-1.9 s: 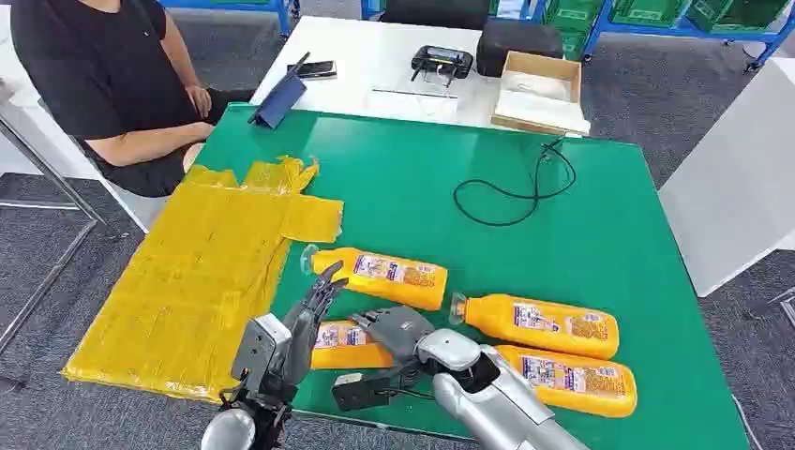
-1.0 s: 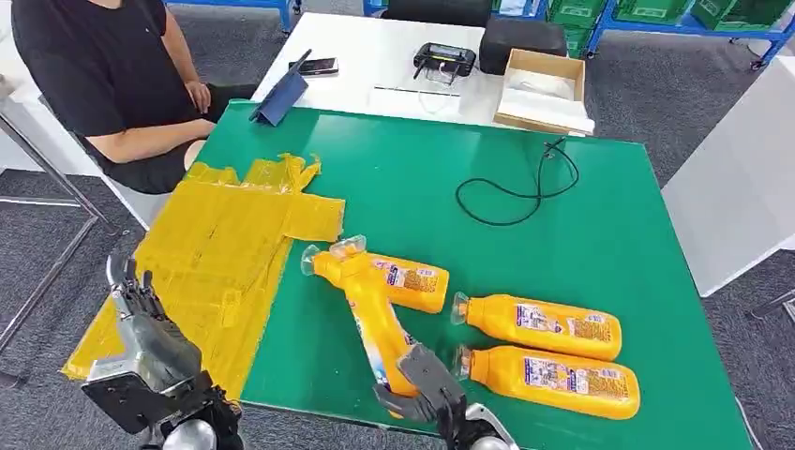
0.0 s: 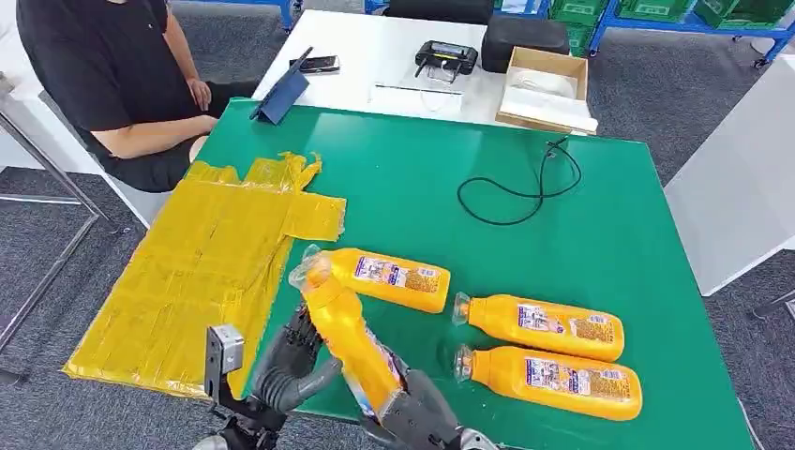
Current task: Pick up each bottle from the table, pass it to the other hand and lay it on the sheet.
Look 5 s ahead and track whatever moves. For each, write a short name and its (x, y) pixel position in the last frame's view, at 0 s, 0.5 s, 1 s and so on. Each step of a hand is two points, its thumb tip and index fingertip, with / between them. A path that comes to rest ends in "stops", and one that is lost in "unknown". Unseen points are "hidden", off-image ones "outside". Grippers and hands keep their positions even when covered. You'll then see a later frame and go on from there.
orange detergent bottle: (349, 338) (333, 338) (329, 336) (310, 329) (291, 323) (270, 323) (307, 321) (324, 305) (324, 305) (324, 305) (301, 293)
left robot hand: (339, 362)/(316, 296) (345, 351)/(328, 273) (342, 349)/(337, 281) (322, 352)/(321, 282) (302, 354)/(306, 283) (288, 360)/(323, 303) (325, 348)/(356, 318) (335, 318)/(365, 293) (334, 312)/(357, 276) (334, 306)/(353, 266) (337, 303)/(357, 264)
right robot hand: (364, 421)/(381, 353) (349, 394)/(361, 337) (348, 393)/(359, 338) (383, 380)/(391, 318) (417, 368)/(422, 298) (419, 344)/(429, 267) (420, 259)/(435, 195) (416, 264)/(435, 223) (418, 284)/(445, 238) (413, 297)/(445, 249) (400, 300)/(432, 254)
person's right hand: (215, 119)/(221, 128) (215, 119)/(221, 128) (215, 119)/(221, 128) (212, 111)/(218, 122) (209, 102)/(215, 117) (212, 101)/(220, 114) (219, 92)/(227, 107) (220, 86)/(230, 101) (228, 125)/(237, 142) (257, 193)/(256, 218) (280, 251)/(265, 287)

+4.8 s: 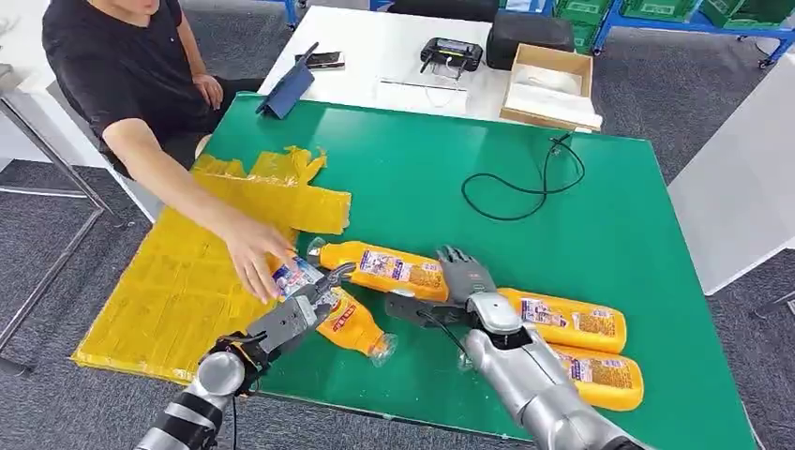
orange detergent bottle: (324, 305) (265, 276) (206, 247) (147, 218) (143, 120) (193, 92) (256, 81) (319, 69) (332, 67) stops
orange detergent bottle: (386, 270) (383, 273) (379, 276) (375, 280) (375, 280) (352, 274) (323, 266) (294, 259) (283, 264) (288, 277) (301, 292)
left robot hand: (335, 303)/(355, 265) (339, 303)/(360, 262) (342, 302)/(365, 260) (345, 302)/(370, 257) (344, 299)/(369, 254) (344, 299)/(356, 238) (344, 301)/(339, 219) (344, 302)/(323, 200) (342, 305)/(318, 201) (344, 315)/(323, 221) (349, 330)/(334, 250)
right robot hand: (404, 298)/(437, 252) (395, 302)/(423, 256) (387, 307)/(409, 259) (379, 311)/(395, 262) (379, 311)/(395, 262) (367, 315)/(380, 257) (351, 320)/(361, 251) (336, 326)/(342, 245) (331, 329)/(331, 246) (333, 343)/(333, 256) (337, 363)/(341, 270)
person's right hand: (294, 259)/(278, 296) (259, 240)/(245, 274) (224, 221)/(211, 252) (189, 203)/(178, 230) (132, 82)/(143, 107) (146, 53)/(160, 73) (177, 47)/(189, 62) (209, 41)/(218, 51) (221, 83)/(228, 92) (224, 105)/(229, 114) (224, 106)/(229, 116)

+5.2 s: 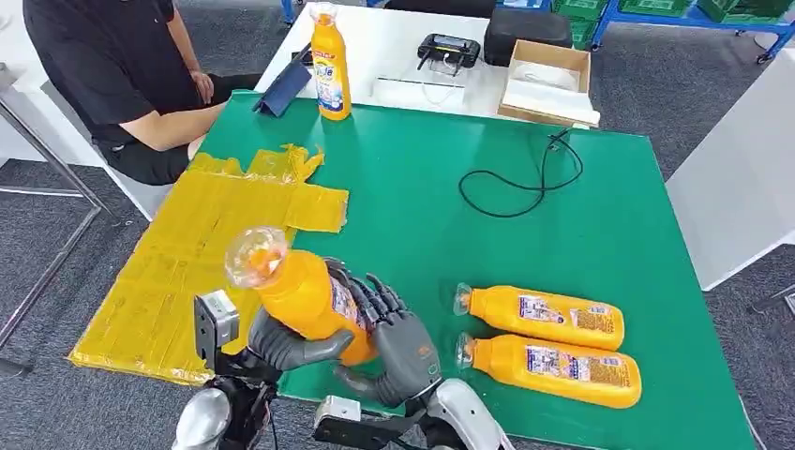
orange detergent bottle: (306, 298) (307, 301) (308, 304) (309, 307) (318, 305) (321, 305) (318, 308) (277, 284) (193, 231) (147, 182) (240, 126)
orange detergent bottle: (554, 370) (554, 370) (554, 370) (554, 370) (554, 370) (554, 367) (554, 368) (562, 377) (573, 387) (564, 383) (498, 346)
left robot hand: (350, 336)/(338, 262) (335, 331)/(333, 265) (320, 326)/(329, 268) (306, 321)/(324, 271) (318, 306)/(306, 241) (289, 273)/(276, 214) (248, 255)/(249, 206) (234, 254)/(244, 210) (235, 247)/(248, 204) (248, 245)/(263, 203) (286, 277)/(306, 222)
right robot hand: (339, 372)/(344, 276) (400, 385)/(403, 295) (461, 399)/(462, 314) (522, 413)/(520, 333) (542, 400)/(544, 330) (536, 385)/(544, 318) (533, 390)/(540, 330) (543, 404)/(548, 347) (550, 413)/(561, 357) (540, 407)/(554, 354) (480, 378)/(507, 327)
person's right hand: (224, 107)/(229, 117) (226, 109)/(231, 119) (229, 112)/(234, 121) (232, 114)/(236, 123) (231, 111)/(235, 120) (217, 90)/(226, 102) (265, 186)/(253, 214) (253, 243)/(232, 273) (172, 208)/(153, 239) (146, 168)/(133, 207) (241, 131)/(241, 157)

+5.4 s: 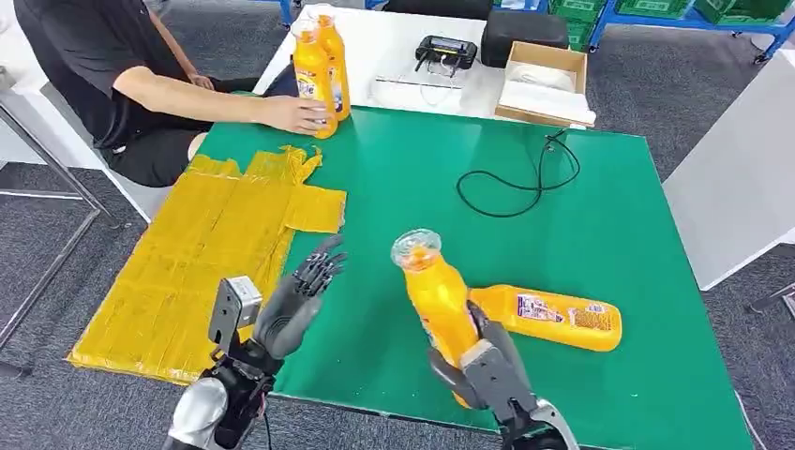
orange detergent bottle: (445, 317) (376, 311) (361, 310) (363, 321) (365, 333) (365, 338) (311, 296) (270, 264) (270, 262) (270, 260) (261, 269)
left robot hand: (316, 303)/(340, 237) (370, 338)/(369, 242) (378, 338)/(370, 239) (374, 330)/(365, 260) (370, 322)/(360, 280) (371, 326)/(358, 285) (339, 327)/(349, 281) (316, 324)/(343, 276) (318, 317)/(346, 270) (320, 310)/(349, 264) (321, 304)/(345, 255)
right robot hand: (432, 354)/(468, 306) (384, 365)/(402, 306) (371, 360)/(390, 302) (371, 371)/(390, 315) (370, 382)/(390, 327) (374, 391)/(387, 321) (418, 371)/(425, 302) (459, 347)/(466, 281) (483, 328)/(493, 264) (507, 310)/(520, 246) (527, 312)/(543, 256)
person's right hand: (317, 102)/(328, 117) (209, 53)/(221, 66) (219, 111)/(225, 119) (219, 111)/(225, 119) (219, 111)/(225, 119) (219, 111)/(225, 119) (219, 111)/(225, 120) (219, 112)/(225, 120) (219, 111)/(225, 120) (220, 111)/(225, 119) (227, 130)/(233, 148)

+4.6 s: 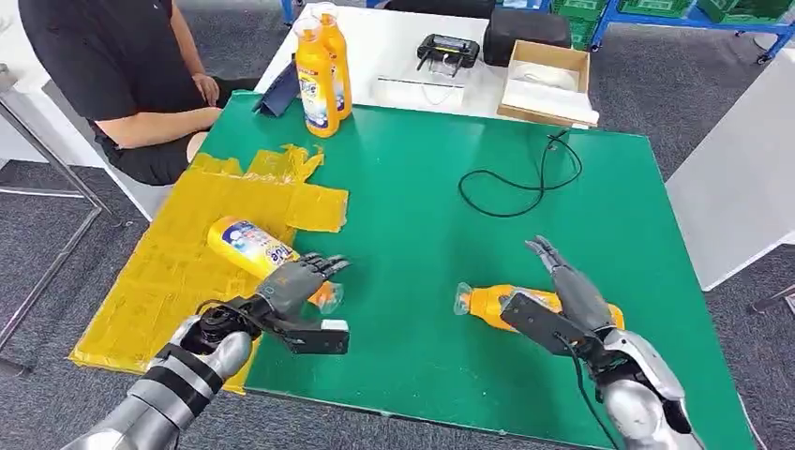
orange detergent bottle: (270, 260) (258, 271) (266, 266) (234, 183) (202, 100) (272, 83) (297, 97) stops
orange detergent bottle: (542, 315) (542, 315) (542, 315) (521, 309) (500, 303) (440, 299) (378, 310) (351, 309) (349, 310) (348, 311) (354, 321)
left robot hand: (320, 308)/(349, 262) (322, 303)/(344, 254) (334, 301)/(338, 235) (318, 296)/(337, 234) (302, 290)/(336, 234) (303, 300)/(334, 240) (340, 321)/(352, 242) (363, 334)/(368, 243) (363, 331)/(364, 261) (364, 331)/(361, 270) (370, 343)/(366, 278)
right robot hand: (512, 306)/(525, 242) (530, 313)/(548, 260) (542, 328)/(556, 276) (523, 334)/(537, 283) (504, 340)/(517, 289) (448, 347)/(467, 289) (400, 360)/(410, 300) (369, 358)/(380, 298) (365, 360)/(378, 301) (363, 360)/(376, 302) (363, 373)/(374, 293)
person's right hand: (220, 111)/(225, 119) (229, 134)/(235, 155) (273, 236)/(258, 260) (238, 170)/(239, 192) (203, 104)/(220, 124) (270, 91)/(286, 110) (275, 100)/(285, 123) (226, 86)/(230, 99) (224, 100)/(228, 111) (222, 108)/(227, 117) (222, 108)/(227, 117)

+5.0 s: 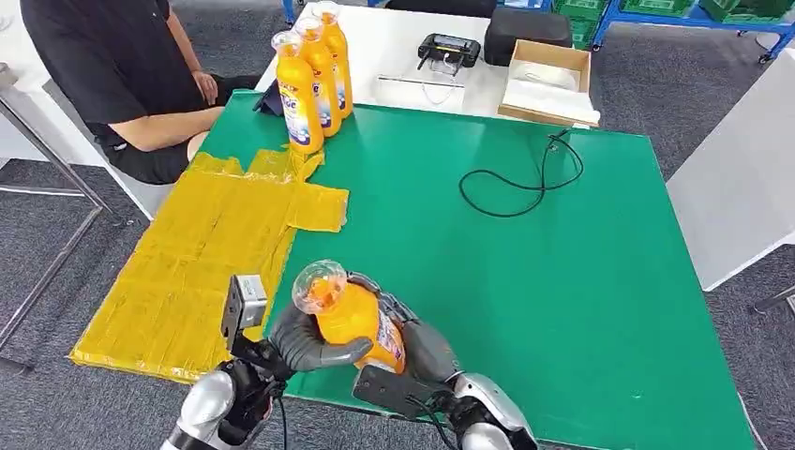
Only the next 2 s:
orange detergent bottle: (354, 321) (334, 295) (291, 291) (268, 282) (272, 270)
left robot hand: (370, 343)/(366, 278) (366, 318)/(358, 260) (324, 324)/(333, 278) (301, 320)/(317, 275) (304, 311)/(314, 252)
right robot hand: (363, 373)/(374, 293) (373, 377)/(381, 313) (392, 372)/(395, 308) (404, 368)/(404, 304) (404, 365)/(407, 302)

